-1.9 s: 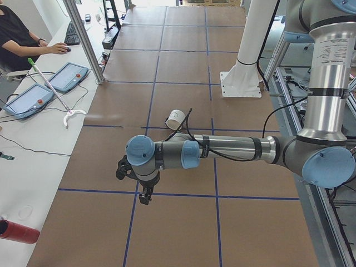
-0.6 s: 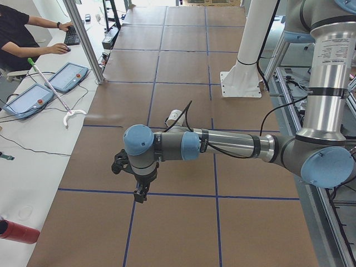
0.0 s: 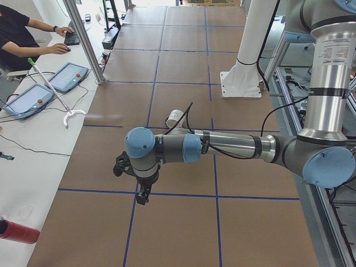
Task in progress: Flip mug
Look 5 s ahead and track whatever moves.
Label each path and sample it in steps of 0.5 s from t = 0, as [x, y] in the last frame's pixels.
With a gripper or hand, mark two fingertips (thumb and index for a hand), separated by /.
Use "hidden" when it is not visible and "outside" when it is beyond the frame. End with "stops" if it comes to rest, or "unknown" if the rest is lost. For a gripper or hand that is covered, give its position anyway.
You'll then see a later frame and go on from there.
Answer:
robot's left gripper: [146, 200]/[155, 180] [142, 196]/[151, 175] [138, 168]/[144, 150] [138, 172]/[143, 154] [146, 154]/[149, 136] [152, 140]/[152, 123] [159, 133]/[158, 116] [168, 129]/[165, 114] [173, 126]/[171, 112] [174, 123]/[171, 109] [177, 120]/[175, 109]

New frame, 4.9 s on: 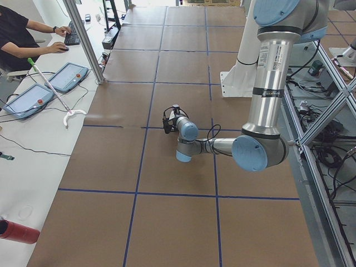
white mug with black handle: [175, 118] [177, 118] [177, 108] [175, 93] [174, 82] [174, 80] stops
hand on the left: [66, 36]/[71, 32] [66, 36]/[71, 32] [66, 36]/[71, 32] [66, 36]/[71, 32] [66, 36]/[71, 32] [66, 36]/[71, 32] [66, 36]/[71, 32] [59, 39]/[64, 37] [53, 42]/[56, 42] [48, 45]/[52, 45] [48, 45]/[51, 45]
hand on the right: [63, 45]/[68, 47] [63, 45]/[68, 47] [63, 45]/[68, 47] [63, 45]/[68, 47] [63, 45]/[68, 47] [63, 45]/[68, 47] [63, 45]/[68, 47] [64, 44]/[69, 44] [65, 43]/[70, 41] [64, 42]/[70, 39] [61, 43]/[66, 41]
robot's left gripper: [176, 121]/[174, 108] [179, 116]/[178, 113] [180, 109]/[180, 108] [177, 97]/[176, 96] [165, 77]/[165, 76] [170, 75]/[170, 74] [171, 74]/[171, 73] [173, 74]/[172, 74] [173, 75]/[173, 74] [175, 74]/[173, 70] [169, 71]/[167, 63]

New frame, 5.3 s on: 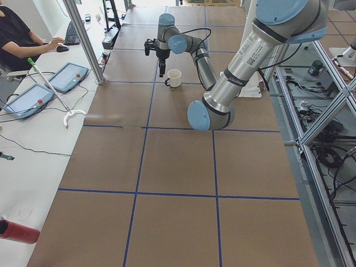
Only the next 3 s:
hand on the right: [60, 44]/[65, 41] [62, 45]/[67, 45] [64, 46]/[69, 48] stops
robot's left gripper: [161, 77]/[161, 68] [143, 101]/[147, 90] [141, 143]/[147, 128] [150, 193]/[157, 173] [155, 196]/[160, 175] stops

